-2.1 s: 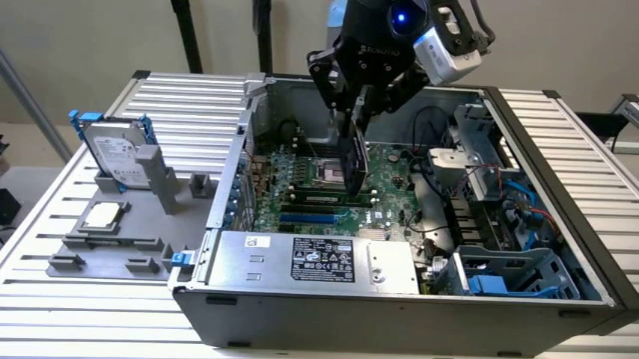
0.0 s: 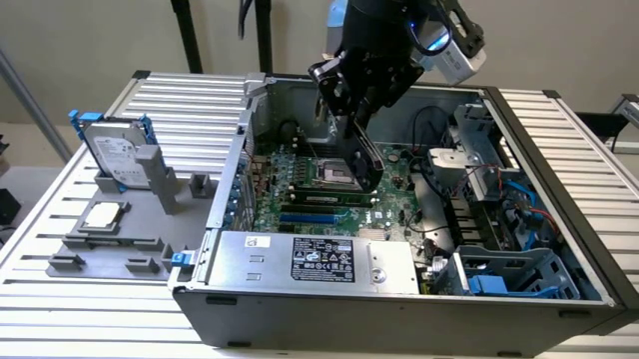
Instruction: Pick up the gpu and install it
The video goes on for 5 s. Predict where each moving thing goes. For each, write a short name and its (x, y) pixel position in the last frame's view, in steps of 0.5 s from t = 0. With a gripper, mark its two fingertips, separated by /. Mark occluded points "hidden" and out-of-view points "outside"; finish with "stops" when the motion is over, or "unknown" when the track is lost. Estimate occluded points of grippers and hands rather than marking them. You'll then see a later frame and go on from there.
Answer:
graphics card with black heatsink: (350, 143) (350, 143) (350, 144) (350, 144) (350, 145) (350, 146) (350, 148) (350, 149) (350, 151) (350, 154) (350, 157)
gripper: (357, 130)/(345, 133) (356, 132)/(345, 135) (356, 133)/(346, 137) (356, 135)/(347, 139) (356, 136)/(348, 142) (356, 138)/(349, 144) (356, 139)/(350, 146) (356, 140)/(351, 147) (356, 142)/(352, 149) (356, 145)/(352, 153) (355, 148)/(353, 157)

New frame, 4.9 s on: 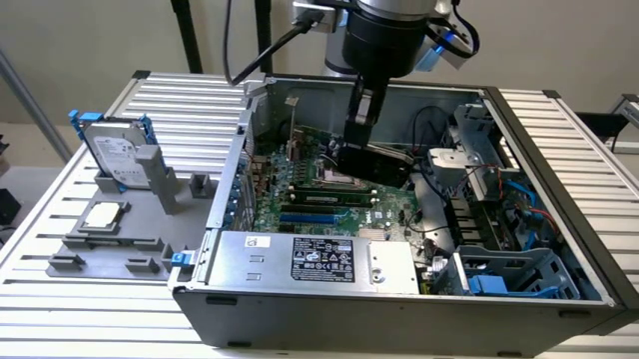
graphics card with black heatsink: (350, 157) (350, 161) (344, 164) (334, 168) (328, 172) (321, 176) (314, 180) (310, 184) (310, 187) (308, 191) (306, 195)
gripper: (355, 148)/(353, 156) (354, 152)/(353, 160) (353, 156)/(353, 165) (341, 160)/(340, 169) (325, 164)/(324, 173) (318, 168)/(317, 177) (315, 172)/(315, 181) (315, 177)/(315, 186) (314, 181)/(314, 190) (314, 186)/(314, 194) (311, 190)/(311, 198)

